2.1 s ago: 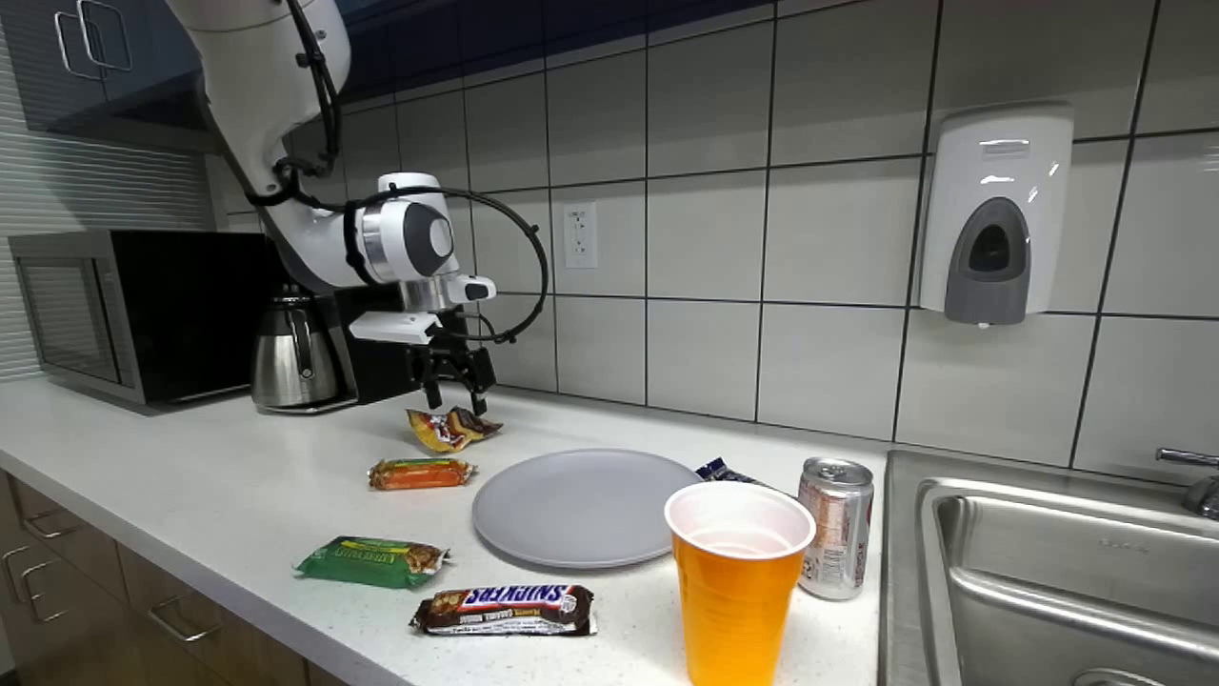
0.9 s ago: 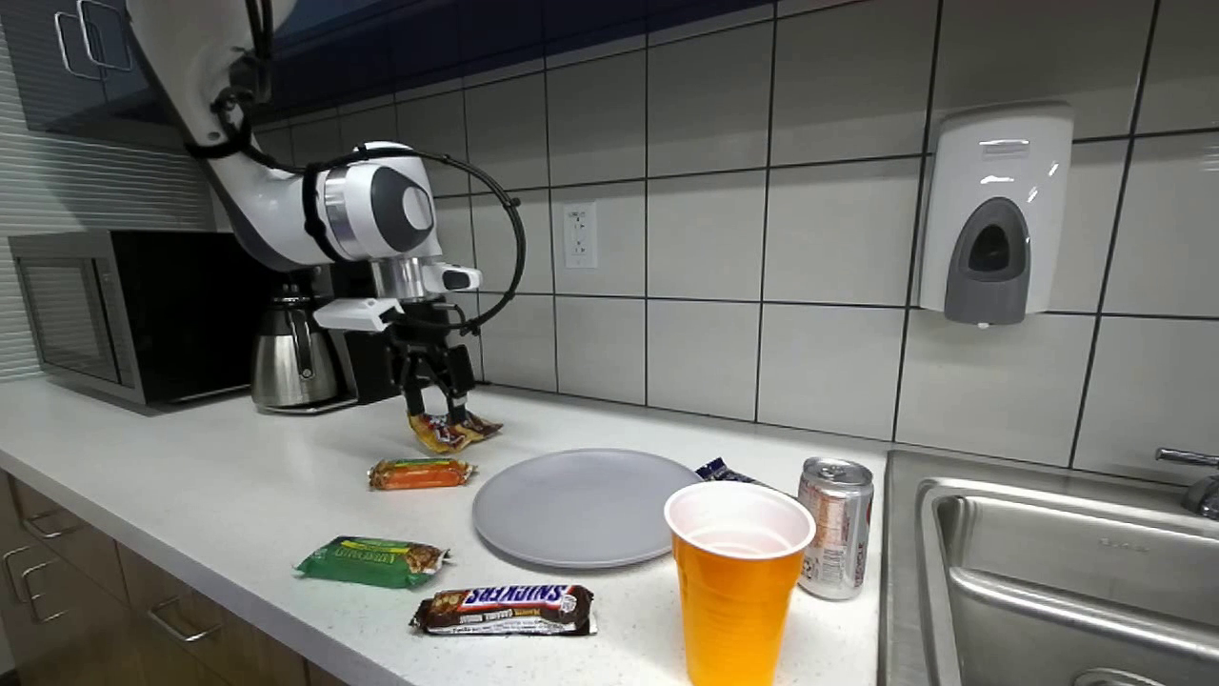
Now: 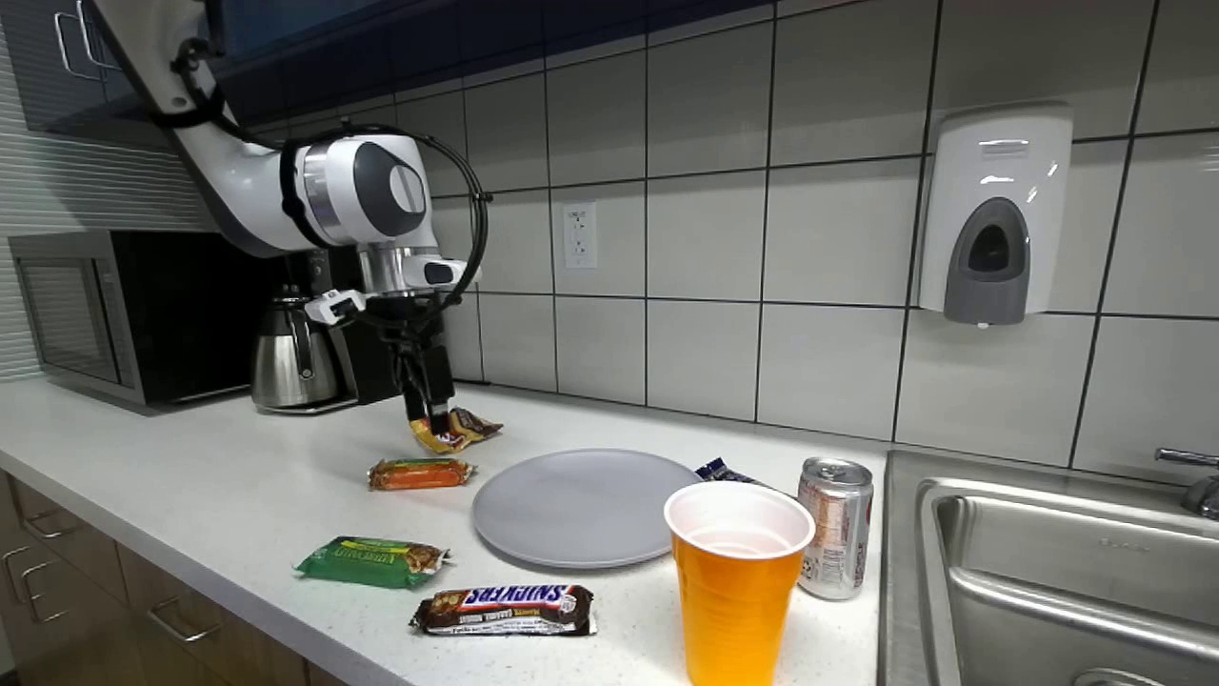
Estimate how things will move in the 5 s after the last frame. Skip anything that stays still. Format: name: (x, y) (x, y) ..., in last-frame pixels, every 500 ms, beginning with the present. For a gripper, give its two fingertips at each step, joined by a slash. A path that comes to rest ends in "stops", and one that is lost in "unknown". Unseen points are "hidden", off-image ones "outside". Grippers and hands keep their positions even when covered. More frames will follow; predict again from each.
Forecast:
gripper: (442, 430)/(416, 418) (420, 444)/(403, 430) (415, 458)/(407, 440) (413, 466)/(409, 447) (422, 469)/(418, 450) (426, 470)/(423, 451) (428, 470)/(426, 450) (429, 471)/(428, 451) (428, 474)/(427, 456) (428, 477)/(428, 467) (429, 467)/(429, 457)

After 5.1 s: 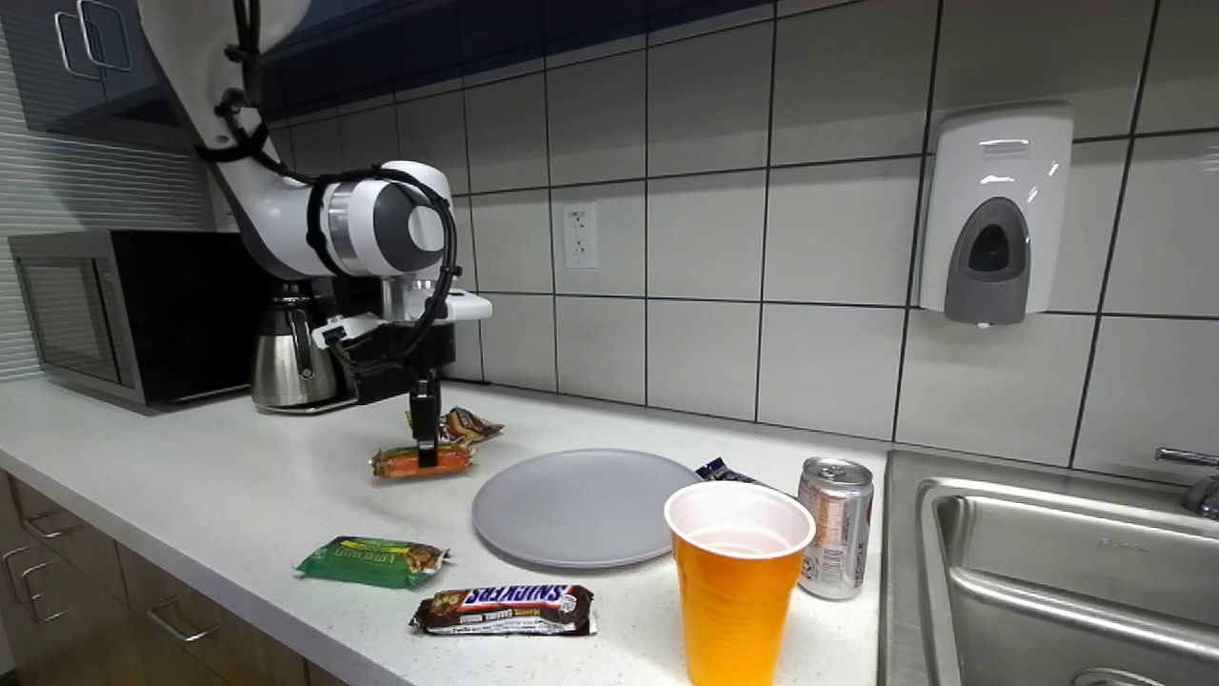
orange snack bar: (421, 461) (423, 449) (439, 446) (469, 443) (497, 446) (526, 452) (549, 462) (561, 468) stops
gripper: (429, 464)/(429, 454) (430, 451)/(430, 441) (445, 449)/(446, 439) (476, 444)/(477, 433) (509, 449)/(506, 438) (534, 457)/(529, 446) (560, 468)/(552, 457) (572, 475)/(564, 464) (580, 473)/(565, 452) (586, 463)/(569, 439) (577, 463)/(560, 438)

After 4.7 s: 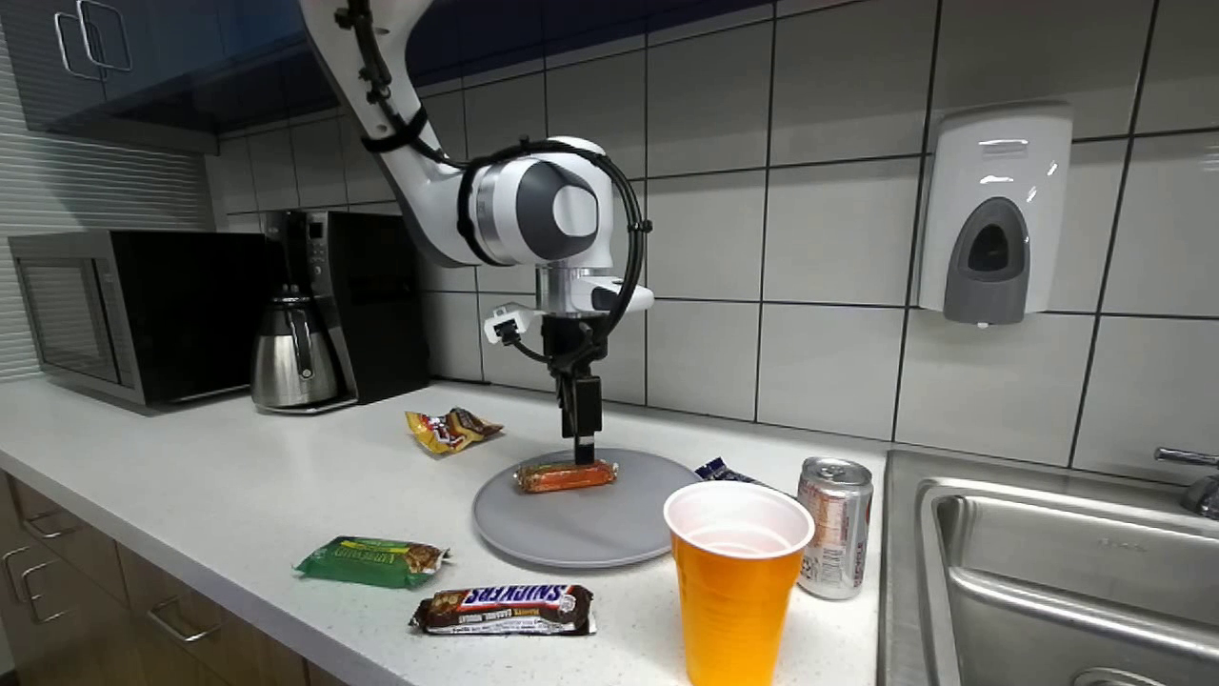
gripper: (586, 463)/(569, 439) (567, 463)/(551, 438) (532, 465)/(518, 440) (492, 473)/(483, 448) (458, 467)/(458, 442) (420, 465)/(435, 441) (390, 475)/(417, 449) (352, 501)/(393, 473) (310, 531)/(365, 498) (294, 543)/(356, 507) (308, 546)/(369, 508)

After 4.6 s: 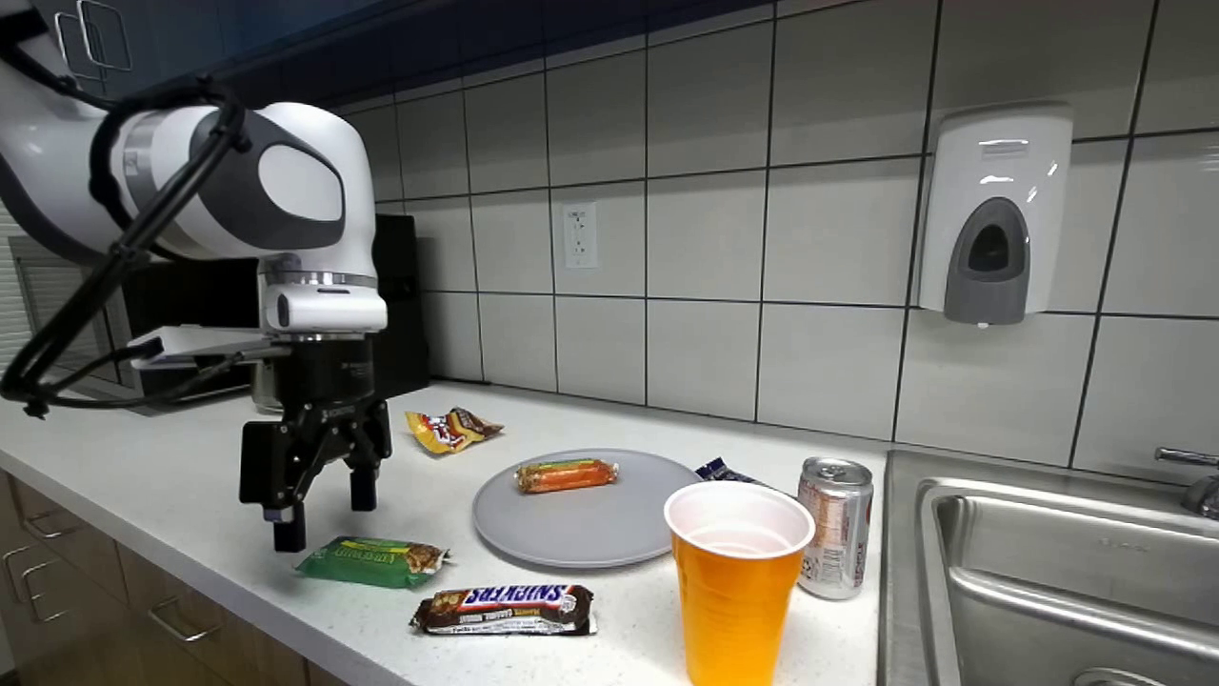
green snack bar: (373, 560) (373, 560) (373, 560) (373, 558) (373, 553) (373, 547) (385, 520) (397, 490) (409, 461) (452, 464) (494, 466)
gripper: (296, 543)/(358, 507) (310, 548)/(371, 509) (314, 562)/(374, 521) (317, 571)/(373, 530) (336, 570)/(362, 550) (337, 558)/(362, 538) (332, 515)/(356, 498) (342, 482)/(365, 468) (383, 469)/(400, 455) (429, 466)/(439, 453) (474, 475)/(477, 462)

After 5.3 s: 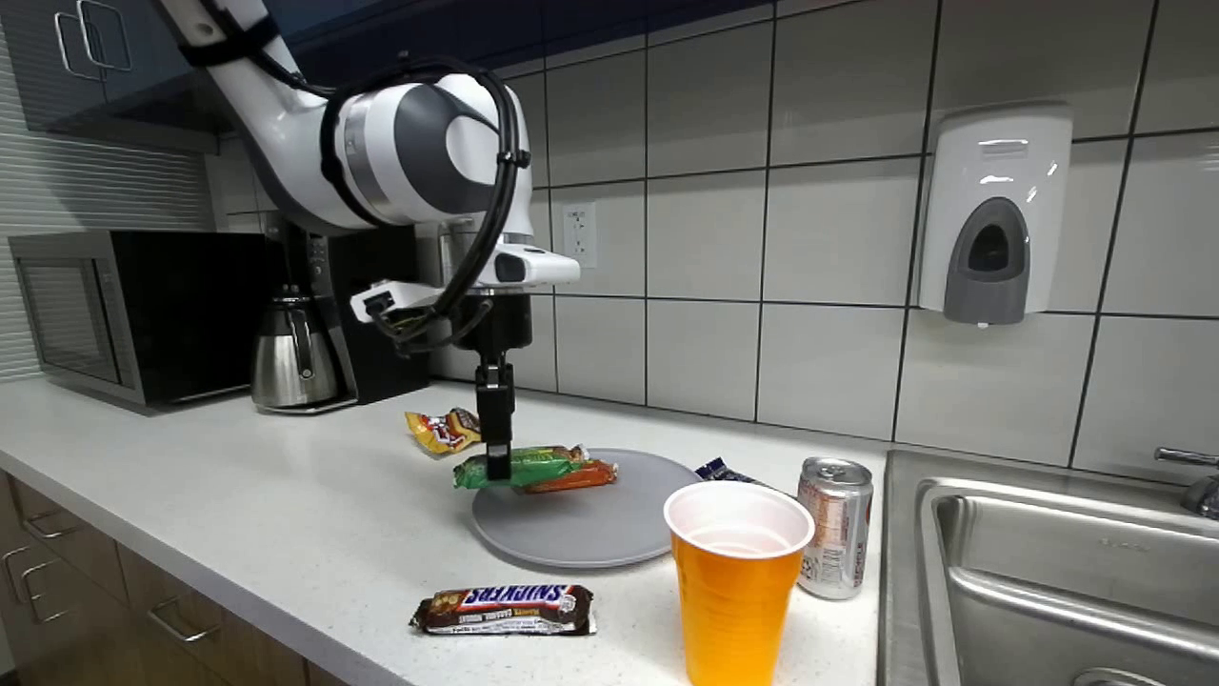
green snack bar: (520, 467) (542, 473) (552, 479) (559, 485) (562, 492) stops
gripper: (501, 476)/(499, 464) (524, 482)/(520, 470) (538, 490)/(534, 478) (544, 498)/(539, 486) (546, 502)/(541, 491) (546, 504)/(539, 488) (552, 486)/(542, 461) (548, 474)/(540, 448) (538, 474)/(534, 445) (516, 502)/(521, 468) (494, 541)/(509, 499)

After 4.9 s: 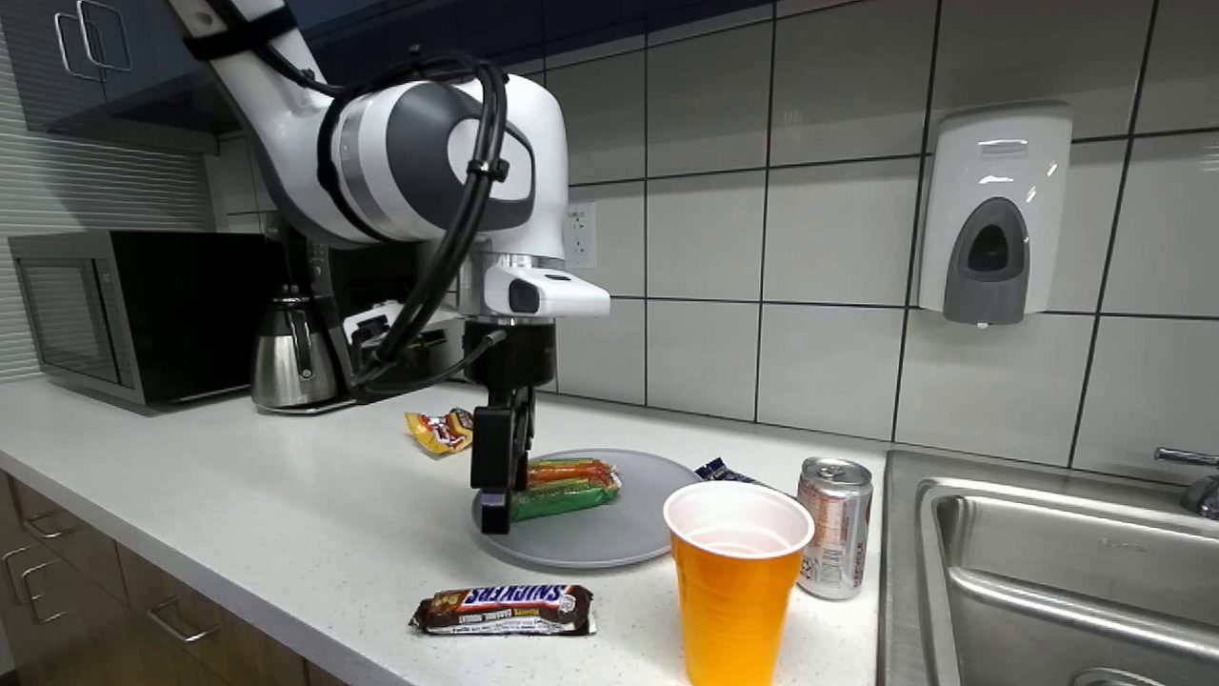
brown Snickers bar: (503, 610) (503, 610) (503, 610) (503, 610) (503, 610) (502, 612) (498, 623) (492, 581) (491, 535) (506, 510) (528, 506)
gripper: (499, 530)/(511, 490) (484, 572)/(505, 524) (467, 605)/(496, 549) (460, 629)/(496, 567) (466, 642)/(505, 576) (474, 648)/(501, 602) (484, 636)/(491, 622) (491, 588)/(498, 576) (479, 545)/(485, 535) (499, 517)/(503, 508) (521, 518)/(523, 509)

